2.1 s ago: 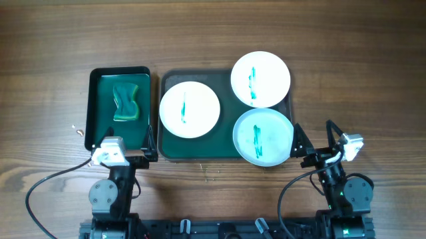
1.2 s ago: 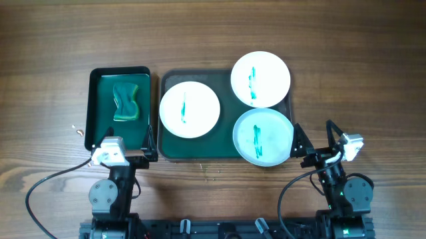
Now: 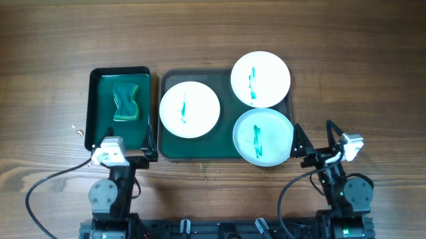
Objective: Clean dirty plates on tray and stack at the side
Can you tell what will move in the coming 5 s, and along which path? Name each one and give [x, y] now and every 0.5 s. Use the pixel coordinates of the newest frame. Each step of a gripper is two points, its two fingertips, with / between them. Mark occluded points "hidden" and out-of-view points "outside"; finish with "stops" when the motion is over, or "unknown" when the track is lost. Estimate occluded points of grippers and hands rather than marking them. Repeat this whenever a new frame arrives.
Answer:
robot's left gripper: [112, 127]/[147, 126] [112, 127]/[147, 126] [119, 125]/[154, 128] [114, 119]/[151, 120] [122, 106]/[157, 101] [115, 110]/[148, 101] [116, 114]/[148, 105] [116, 116]/[149, 106] [112, 114]/[140, 106] [110, 103]/[131, 97] [128, 106]/[129, 106]
robot's right gripper: [297, 125]/[327, 121] [297, 124]/[327, 121] [289, 129]/[317, 121] [279, 112]/[308, 105] [265, 86]/[284, 87] [219, 104]/[233, 104] [212, 114]/[218, 114] [217, 112]/[217, 112] stops

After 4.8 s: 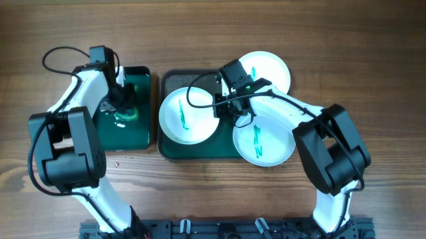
green sponge: [126, 103] [123, 98] [164, 105] [179, 115] [193, 125] [191, 114] [181, 116] [187, 116] [179, 123] [176, 126] [181, 126]
robot's left gripper: [127, 107]/[130, 106] [124, 100]/[124, 100] [164, 104]/[164, 104] [184, 120]/[184, 120] [191, 123]/[191, 123] [200, 111]/[200, 111] [187, 105]/[187, 105] [179, 114]/[179, 114] [192, 114]/[192, 114] [187, 127]/[187, 127] [185, 119]/[185, 119]

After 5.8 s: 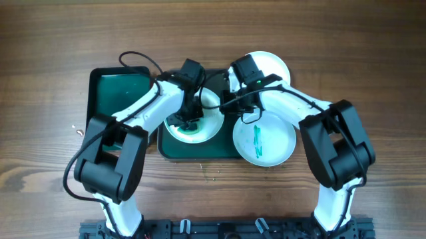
green sponge: [189, 124] [188, 124] [188, 123] [188, 123] [188, 123] [188, 122] [188, 121] [187, 121] [182, 116] [157, 92] [152, 88]
white plate: [194, 115] [194, 114] [194, 114] [194, 114] [194, 113] [194, 113] [194, 113] [194, 113] [195, 113] [204, 111] [205, 95]
robot's left gripper: [183, 122]/[192, 120] [171, 123]/[200, 115] [171, 123]/[200, 115] [171, 123]/[200, 115] [171, 123]/[200, 115] [175, 115]/[203, 108] [184, 115]/[184, 115] [197, 117]/[197, 117] [180, 119]/[180, 119] [151, 81]/[151, 81] [148, 81]/[148, 81]
robot's right gripper: [221, 109]/[221, 109] [221, 108]/[221, 108] [221, 108]/[221, 108] [221, 108]/[221, 108] [220, 108]/[221, 108] [221, 108]/[221, 108] [221, 108]/[221, 108] [221, 107]/[221, 108] [221, 108]/[221, 108] [233, 110]/[233, 110] [236, 93]/[237, 93]

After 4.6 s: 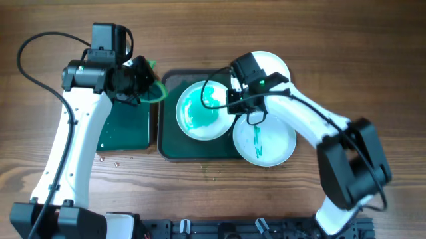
green sponge: [152, 88] [152, 88] [152, 88] [152, 90] [154, 93] [160, 97] [162, 98] stops
white plate: [206, 110] [206, 91] [215, 83] [217, 87] [228, 88] [279, 75] [300, 87] [321, 99] [326, 102] stops
pale blue plate: [264, 137] [264, 137] [264, 137] [264, 137] [264, 137] [264, 137] [264, 137] [264, 137] [264, 137] [262, 138] [245, 138]
robot's left gripper: [149, 80]/[149, 80] [148, 81]/[148, 81] [148, 81]/[148, 81] [148, 81]/[148, 81] [148, 86]/[148, 86] [159, 90]/[160, 90] stops
robot's right gripper: [234, 105]/[234, 105] [236, 92]/[236, 92] [235, 86]/[235, 86] [235, 86]/[235, 86] [243, 95]/[243, 95] [335, 81]/[335, 81] [356, 114]/[356, 114] [332, 121]/[342, 131] [295, 138]/[303, 142] [293, 143]/[294, 144] [274, 141]/[274, 141]

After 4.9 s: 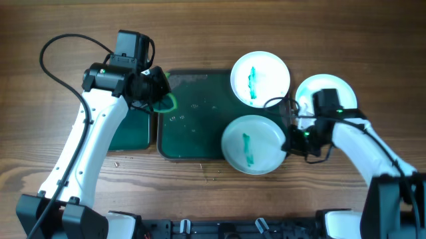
green sponge: [164, 98] [164, 98] [164, 98] [167, 99] [171, 102] [174, 103] [174, 103] [176, 106] [189, 119] [200, 126] [199, 122]
pale blue plate: [254, 145] [218, 123] [205, 118] [203, 118] [202, 118] [201, 118] [199, 119] stops
robot's left gripper: [161, 91]/[161, 91] [161, 91]/[161, 91] [161, 91]/[161, 91] [162, 96]/[163, 96] [170, 96]/[170, 96] [171, 96]/[171, 95] [171, 95]/[171, 95] [171, 95]/[171, 95] [189, 117]/[189, 117] [209, 120]/[209, 120] [195, 116]/[195, 116]
robot's right gripper: [284, 149]/[284, 149] [240, 119]/[240, 119] [228, 119]/[233, 119] [225, 116]/[227, 116] [239, 113]/[241, 114] [233, 118]/[236, 118] [229, 111]/[236, 111] [226, 117]/[226, 117] stops

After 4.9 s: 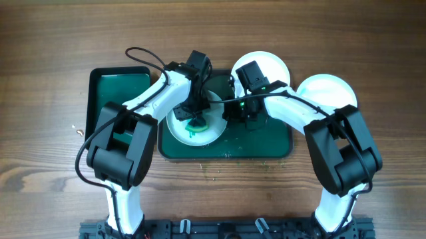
green sponge: [196, 122] [210, 121] [189, 125] [187, 134] [188, 136] [194, 126] [199, 117] [197, 125] [190, 124] [189, 128] [203, 127]
robot's left gripper: [194, 116]/[195, 115] [212, 113]/[212, 113] [190, 120]/[191, 120] [185, 129]/[185, 129] [187, 129]/[187, 129] [194, 119]/[194, 119] [192, 110]/[193, 110] [209, 122]/[209, 122] [179, 115]/[179, 115] [202, 130]/[202, 130] [188, 108]/[189, 108]

